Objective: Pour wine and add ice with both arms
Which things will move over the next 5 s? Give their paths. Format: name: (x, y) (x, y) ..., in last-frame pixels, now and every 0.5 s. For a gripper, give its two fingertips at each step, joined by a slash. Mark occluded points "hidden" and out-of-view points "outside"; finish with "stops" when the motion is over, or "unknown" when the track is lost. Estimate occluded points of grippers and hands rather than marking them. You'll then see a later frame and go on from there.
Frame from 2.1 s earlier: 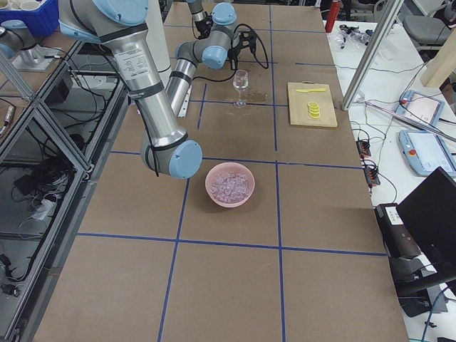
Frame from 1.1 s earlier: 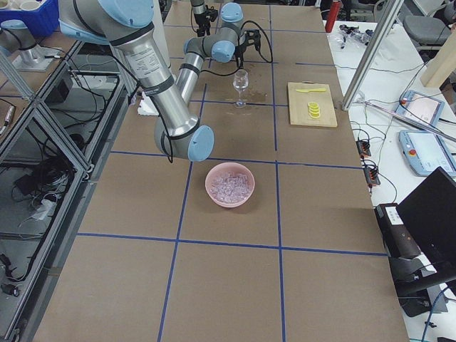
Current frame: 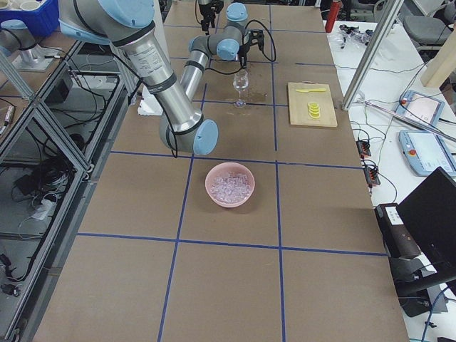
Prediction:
robot's left gripper: (212, 30)/(207, 38) (219, 24)/(213, 32) (232, 14)/(226, 22) (253, 5)/(246, 14) (266, 1)/(260, 9) outside/(268, 5) outside/(270, 2) outside outside/(260, 2) (257, 0)/(255, 6) outside
robot's right gripper: (244, 65)/(244, 68) (243, 60)/(244, 70) (243, 53)/(244, 69) (247, 52)/(247, 67) (260, 61)/(260, 76) (270, 94)/(274, 108) (283, 135)/(290, 151) (282, 178)/(290, 200) (277, 201)/(285, 226) (271, 211)/(277, 237) (268, 216)/(273, 242)

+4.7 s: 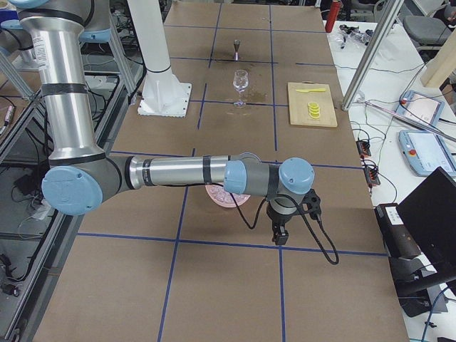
robot's left gripper: outside/(255, 5) outside outside stops
robot's right gripper: (270, 213)/(275, 239) (267, 218)/(272, 244) (264, 223)/(267, 249) (261, 227)/(264, 254) (261, 228)/(264, 255) (258, 227)/(259, 253) stops

